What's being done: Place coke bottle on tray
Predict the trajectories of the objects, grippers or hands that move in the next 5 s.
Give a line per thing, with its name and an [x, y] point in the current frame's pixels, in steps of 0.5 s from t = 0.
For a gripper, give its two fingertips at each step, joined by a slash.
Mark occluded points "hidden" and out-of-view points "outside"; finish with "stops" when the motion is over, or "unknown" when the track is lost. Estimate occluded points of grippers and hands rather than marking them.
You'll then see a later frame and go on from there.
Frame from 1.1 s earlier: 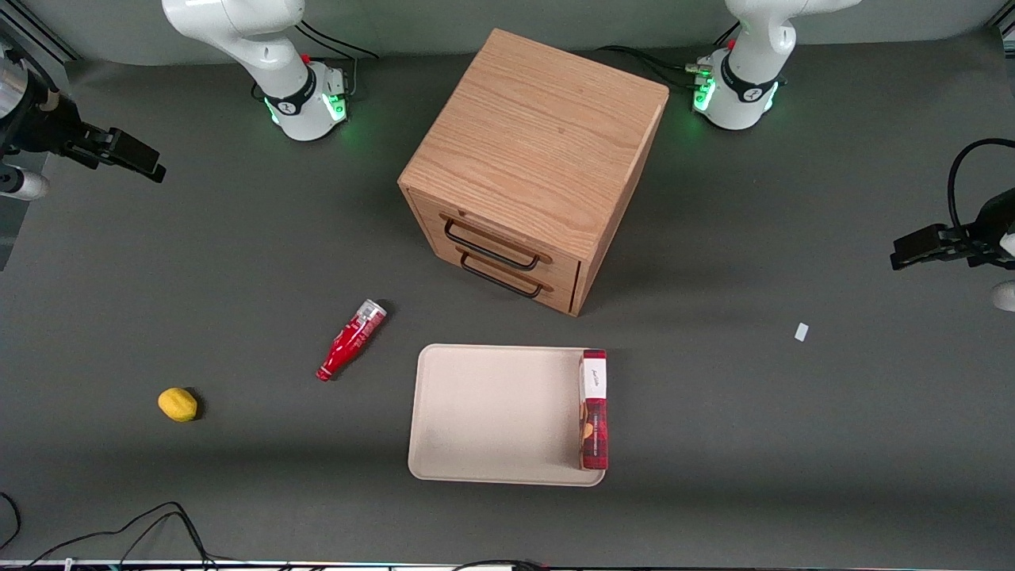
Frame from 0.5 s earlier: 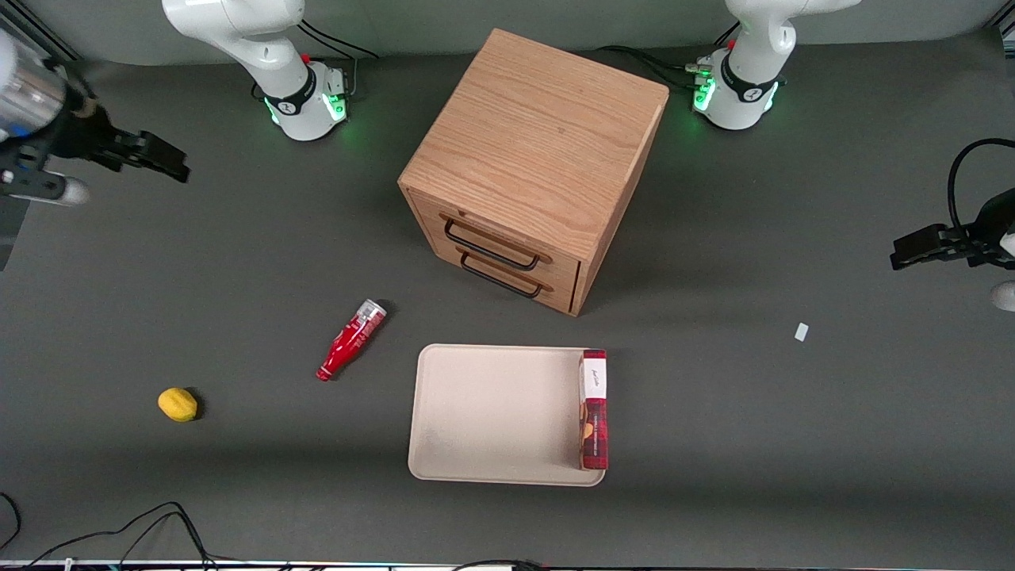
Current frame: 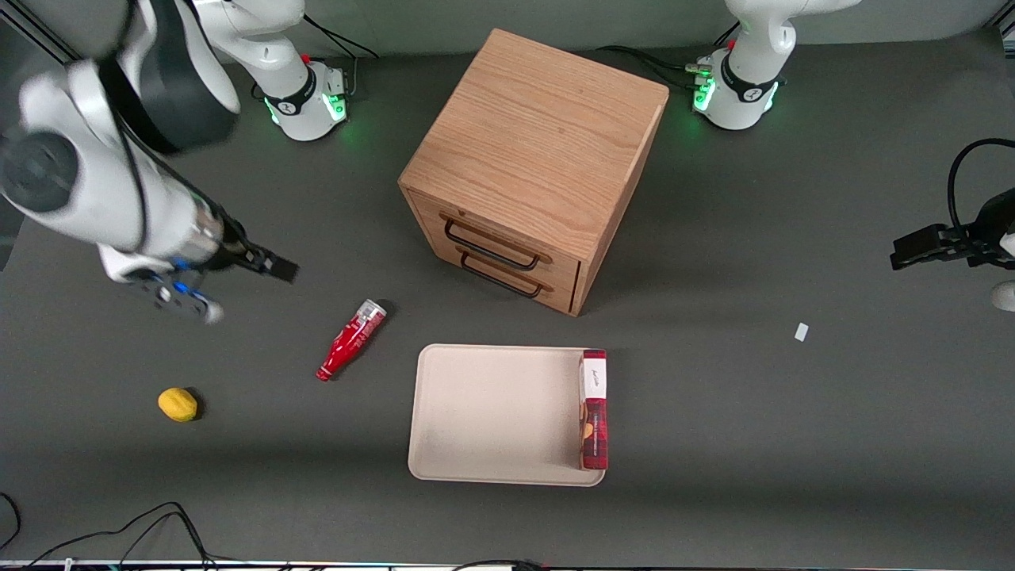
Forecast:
red coke bottle: [352, 339] [352, 339] [352, 340] [343, 345] [333, 352] [318, 367] [368, 390] [431, 414] [441, 418] stops
gripper: [245, 254]/[293, 274] [322, 318]/[356, 344] [344, 325]/[374, 349] [350, 334]/[368, 346] [322, 339]/[344, 350] [298, 354]/[327, 361] [394, 398]/[421, 401] [433, 409]/[456, 413] [430, 410]/[461, 415] [426, 407]/[465, 414] [401, 413]/[445, 420]

